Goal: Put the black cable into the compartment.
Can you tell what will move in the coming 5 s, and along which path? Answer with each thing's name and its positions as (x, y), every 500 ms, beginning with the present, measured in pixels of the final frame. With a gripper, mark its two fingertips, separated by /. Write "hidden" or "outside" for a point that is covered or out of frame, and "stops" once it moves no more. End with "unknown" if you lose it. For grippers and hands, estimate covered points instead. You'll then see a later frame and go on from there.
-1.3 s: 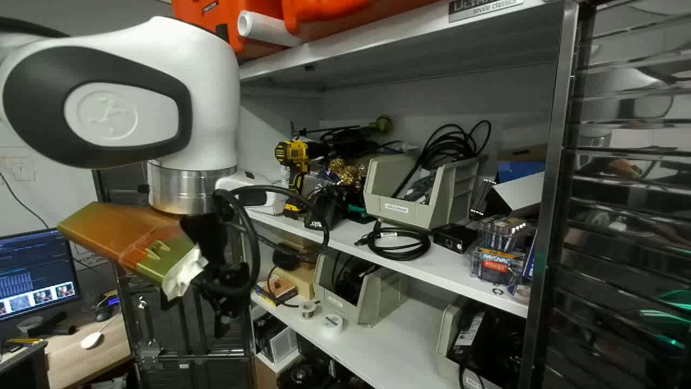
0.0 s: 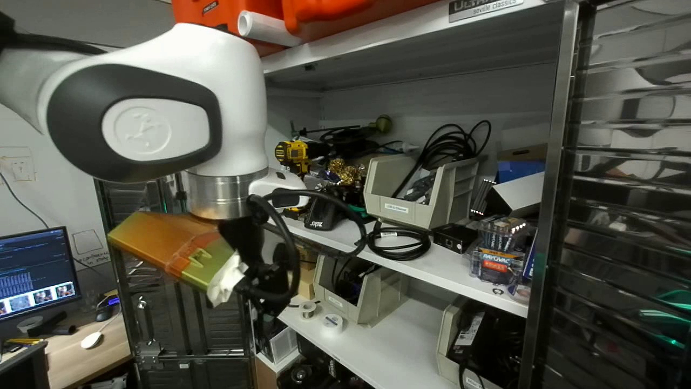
coiled black cable: (396, 241) (396, 241) (396, 241) (396, 241) (396, 241) (396, 241) (391, 241) (375, 242) (358, 243) (362, 223) (405, 162)
gripper: (263, 328)/(216, 305) (348, 304)/(303, 283) (398, 278)/(357, 258) (417, 262)/(380, 243) (431, 262)/(394, 243) (425, 262)/(396, 247) (408, 263)/(400, 258) (398, 267)/(394, 265) (367, 264)/(364, 262) (381, 229)/(378, 229) (421, 159)/(417, 159)

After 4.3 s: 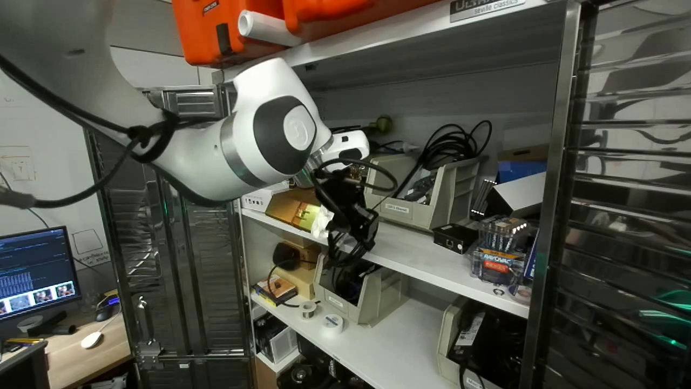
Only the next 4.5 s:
coiled black cable: (348, 243) (391, 182) (412, 164) (421, 166) (415, 162) (422, 173) (420, 184) stops
gripper: (370, 247)/(366, 246) (408, 179)/(404, 179) (434, 152)/(431, 152) (434, 164)/(431, 163) (425, 159)/(423, 159) (431, 179)/(425, 178) (418, 177)/(399, 172) (407, 181)/(384, 176) (354, 211)/(332, 202) (267, 227)/(245, 211)

